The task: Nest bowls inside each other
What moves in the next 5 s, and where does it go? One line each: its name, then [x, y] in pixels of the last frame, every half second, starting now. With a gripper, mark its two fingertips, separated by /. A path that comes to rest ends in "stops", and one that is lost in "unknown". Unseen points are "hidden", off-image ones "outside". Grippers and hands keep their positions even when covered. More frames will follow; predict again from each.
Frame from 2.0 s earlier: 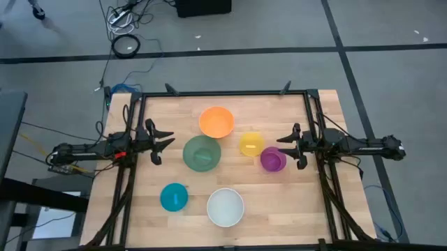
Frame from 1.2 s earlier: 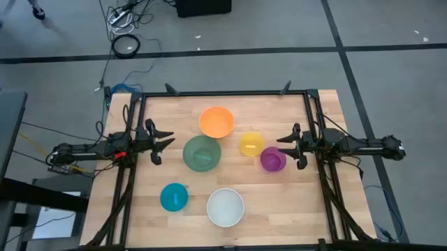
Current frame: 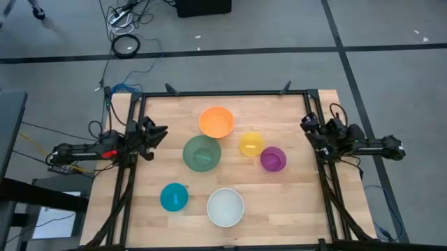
orange bowl: [217, 122] [217, 122] [217, 122] [217, 122] [217, 122] [216, 123] [214, 125] [213, 127] [205, 151] [204, 159] [204, 160]
robot's left gripper: [167, 128]/[167, 132] [162, 117]/[163, 120] [170, 113]/[174, 117] [170, 109]/[174, 114] [175, 115]/[178, 119] [174, 112]/[177, 116] [172, 109]/[176, 113] [175, 108]/[178, 112] [173, 105]/[176, 109] [167, 105]/[169, 110] [167, 108]/[170, 112]
robot's right gripper: [305, 133]/[300, 125] [306, 119]/[305, 111] [266, 102]/[272, 97] [231, 113]/[237, 108] [228, 116]/[233, 113] [228, 121]/[233, 118] [228, 116]/[229, 115] [220, 115]/[220, 115] [209, 140]/[210, 140] [212, 144]/[215, 140] [239, 179]/[240, 173]

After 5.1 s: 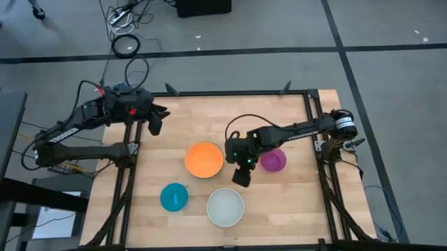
white bowl: [226, 207] [226, 207] [226, 207] [226, 207] [231, 204] [211, 169] [209, 155] stops
robot's left gripper: [167, 109]/[170, 113] [168, 114]/[171, 117] [169, 111]/[172, 115] [171, 115]/[174, 119] [172, 117]/[175, 121] [175, 113]/[177, 117] [174, 113]/[177, 117] [173, 115]/[176, 119] [172, 117]/[175, 121] [173, 120]/[175, 124] [173, 120]/[175, 124]
robot's right gripper: [237, 181]/[239, 175] [233, 193]/[235, 188] [235, 193]/[238, 187] [236, 198]/[239, 192] [234, 191]/[234, 190] [214, 156]/[214, 156] [214, 142]/[214, 142] [216, 147]/[218, 142] [247, 146]/[251, 141] [247, 158]/[250, 152] [246, 157]/[248, 152]

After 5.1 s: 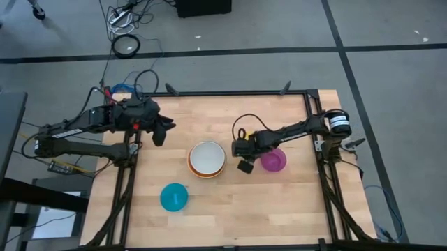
yellow bowl: [251, 144] [223, 147] [210, 155] [208, 159] stops
purple bowl: [273, 160] [273, 160] [273, 160] [273, 160] [273, 160] [273, 160] [273, 160] [255, 156] [233, 151] [211, 154] [207, 158]
robot's right gripper: [247, 156]/[248, 154] [223, 156]/[223, 156] [209, 167]/[209, 167] [208, 172]/[209, 165] [250, 161]/[253, 154] [265, 169]/[268, 162] [263, 174]/[266, 167] [264, 170]/[264, 170] [229, 166]/[229, 166] [207, 168]/[207, 168] [207, 170]/[208, 166]

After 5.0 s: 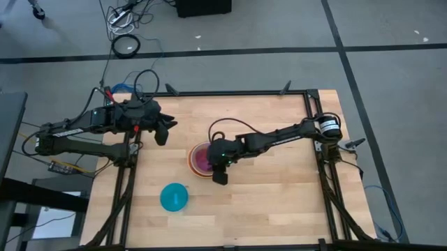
blue bowl: [174, 197] [174, 197] [174, 197] [174, 197] [174, 197] [174, 197] [174, 197] [174, 197] [175, 200] [186, 185] [203, 159]
robot's left gripper: [174, 118]/[177, 122] [171, 121]/[174, 125] [171, 121]/[174, 125] [172, 121]/[174, 125] [163, 147]/[165, 150] [168, 189]/[170, 193] [164, 182]/[167, 187] [165, 183]/[168, 188] [168, 189]/[170, 192] [181, 177]/[181, 177] [197, 145]/[197, 145]
robot's right gripper: [207, 170]/[208, 166] [204, 161]/[206, 154] [208, 169]/[209, 165] [206, 169]/[207, 166] [233, 147]/[233, 145] [265, 144]/[266, 142] [260, 148]/[261, 146] [257, 150]/[258, 147] [256, 149]/[257, 147] [255, 148]/[256, 146] [253, 145]/[254, 143]

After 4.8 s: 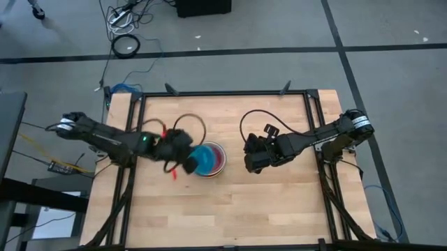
blue bowl: [201, 160] [207, 159] [210, 160] stops
robot's left gripper: [195, 149]/[195, 149] [201, 146]/[203, 148] [206, 149]/[209, 153] [204, 152]/[207, 156] [201, 151]/[204, 155] [202, 151]/[208, 158] [176, 104]/[179, 119] [150, 98]/[154, 110] [148, 109]/[151, 120] [168, 130]/[171, 139] [168, 128]/[173, 136]
robot's right gripper: [253, 146]/[254, 144] [253, 146]/[254, 143] [253, 147]/[254, 144] [253, 147]/[254, 144] [253, 147]/[254, 144] [253, 147]/[254, 145] [229, 151]/[229, 148] [280, 121]/[279, 118] [298, 127]/[297, 124] [282, 141]/[282, 139] [275, 151]/[275, 149]

